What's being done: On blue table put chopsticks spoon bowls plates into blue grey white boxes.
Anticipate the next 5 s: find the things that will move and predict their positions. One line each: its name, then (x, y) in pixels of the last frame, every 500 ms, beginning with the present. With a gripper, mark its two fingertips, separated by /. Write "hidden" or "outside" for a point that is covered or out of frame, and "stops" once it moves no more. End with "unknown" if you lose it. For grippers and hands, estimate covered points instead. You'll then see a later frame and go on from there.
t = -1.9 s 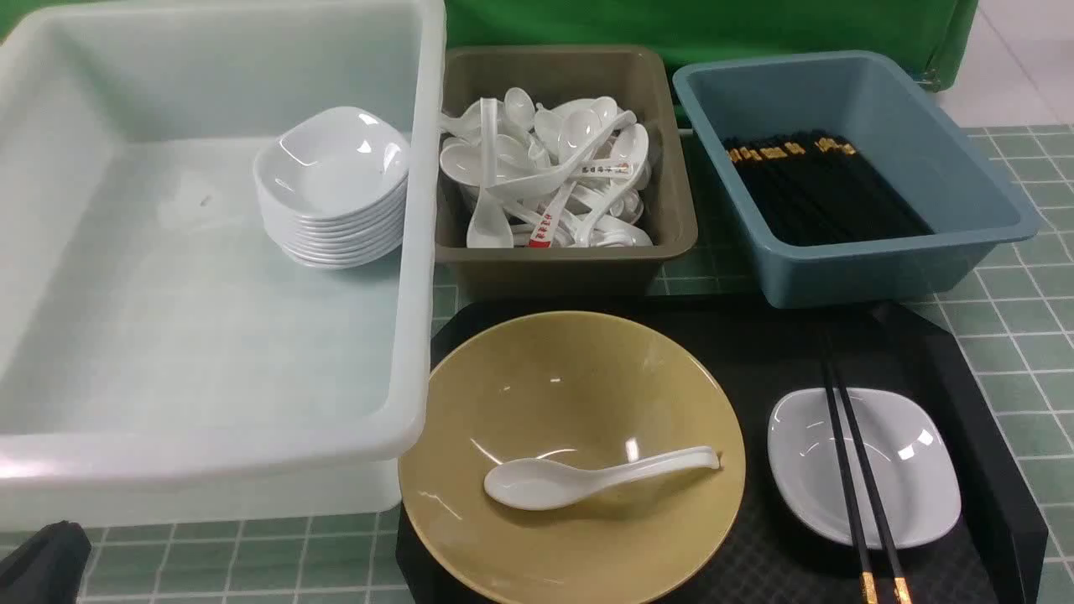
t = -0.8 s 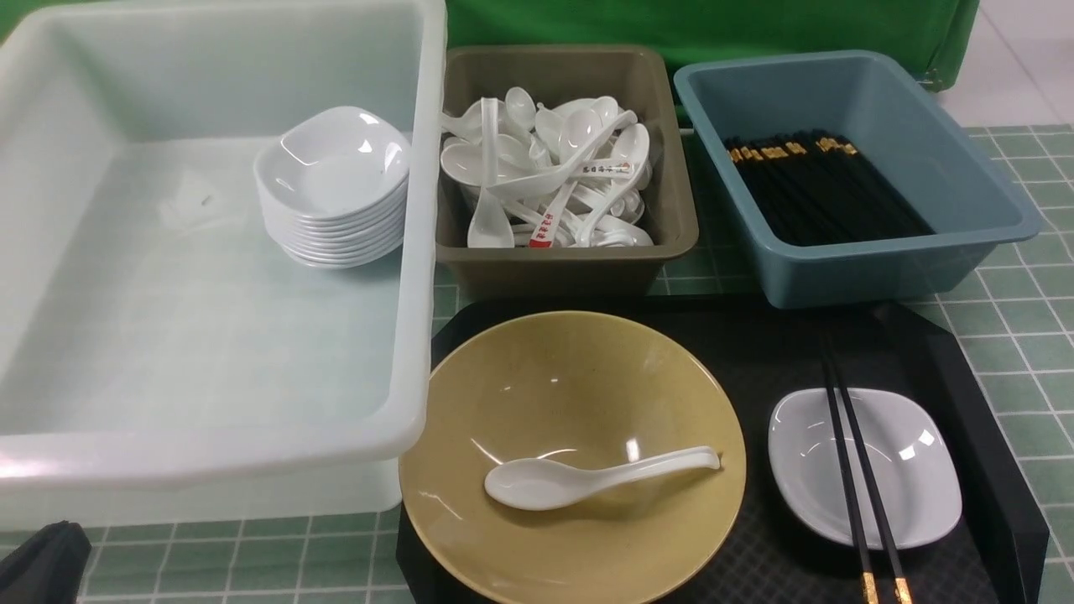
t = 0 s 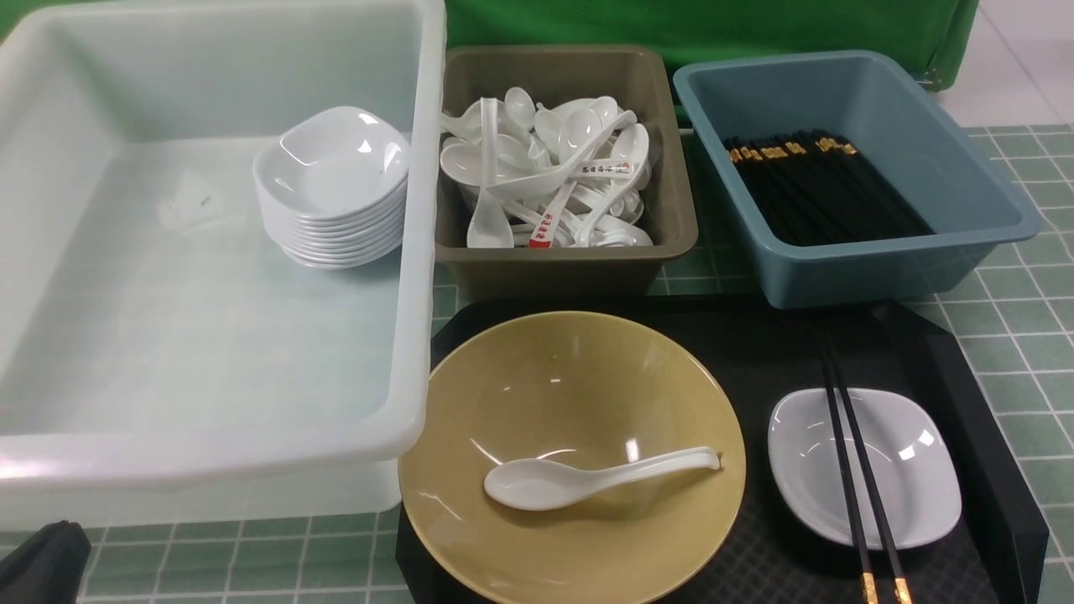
pair of black chopsticks: (857, 475) (857, 475) (857, 475) (857, 475) (857, 475) (857, 475) (861, 476) (866, 262) (859, 124) (840, 150) (832, 191)
robot's left gripper: (72, 549)/(73, 549) (127, 511)/(127, 511) (86, 455)/(86, 455) (137, 381)/(137, 381) (402, 416)/(402, 416) (448, 368)/(449, 368) (449, 366)/(449, 366) (518, 267)/(518, 267) (569, 42)/(569, 42) (541, 100)/(541, 100) (467, 276)/(468, 276)
robot's right gripper: outside outside outside (1064, 448)/(1069, 446) (896, 465)/(915, 456) (817, 497)/(888, 479) (847, 500)/(867, 495) (850, 296)/(871, 289) (841, 69)/(861, 68) (799, 153)/(860, 141) (711, 208)/(756, 160)

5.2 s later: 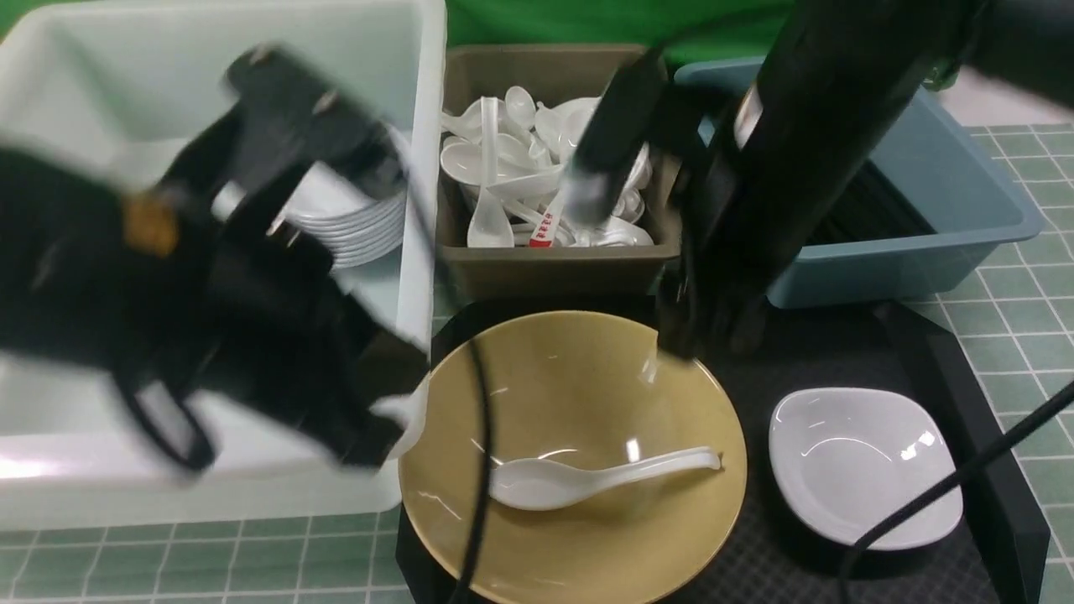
white soup spoon: (587, 480) (587, 480) (562, 351) (562, 60) (535, 126) stops
large yellow bowl: (572, 458) (576, 456) (576, 456) (576, 456) (576, 456) (575, 458) (595, 467) (526, 429) (277, 304) (121, 267) (101, 329)
robot's left gripper: (412, 367)/(412, 367) (355, 461)/(355, 461) (321, 451)/(321, 451) (288, 363)/(288, 363) (418, 246)/(418, 246) (520, 285)/(548, 317) (542, 328)/(569, 367) (568, 341)/(569, 342) (191, 80)/(193, 80) outside outside
robot's right gripper: (674, 359)/(695, 294) (657, 513)/(652, 450) (621, 379)/(622, 361) (576, 84)/(596, 67) (642, 77)/(695, 32) (811, 150)/(815, 146) (854, 188)/(857, 184) (851, 170)/(855, 166) (625, 134)/(628, 126) (579, 135)/(583, 126) (646, 145)/(650, 137)

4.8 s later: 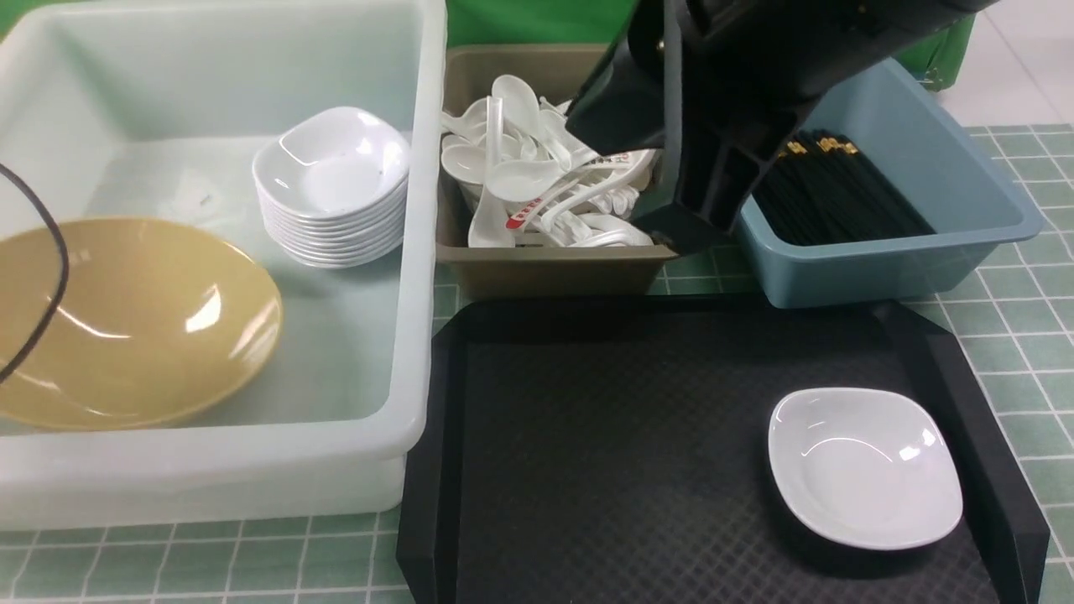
large yellow bowl: (111, 324) (87, 336) stops
small white square dish: (864, 468) (864, 468) (864, 468) (864, 468) (762, 274) (363, 101) (309, 130) (327, 158) stops
robot's left gripper: outside (123, 142)/(188, 135) (707, 369)/(750, 392) (791, 423)/(840, 450) (753, 279)/(755, 280) (244, 23)/(247, 23) (244, 124)/(247, 123) (244, 133)/(291, 131) (97, 31)/(110, 32) (7, 305)/(8, 305) outside
robot's right gripper: (593, 133)/(597, 124) (777, 217)/(782, 211) (1068, 385)/outside outside (1033, 326)/(1039, 320) (675, 237)/(680, 229) (654, 231)/(658, 223) (659, 214)/(663, 206) (678, 235)/(682, 228) (811, 288)/(817, 280) (977, 330)/(982, 321)

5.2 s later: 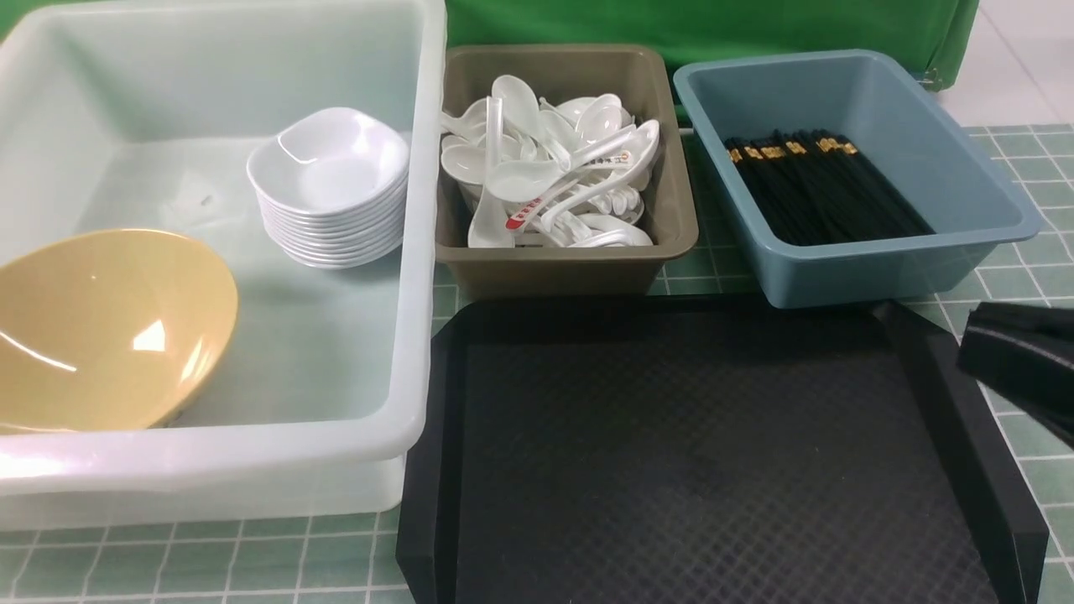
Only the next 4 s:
robot's left gripper: outside outside outside outside outside outside (16, 509)/(16, 509) (59, 547)/(59, 547) (59, 547)/(59, 547)
robot's right gripper: (973, 341)/(978, 332) (967, 361)/(972, 352) outside outside stops

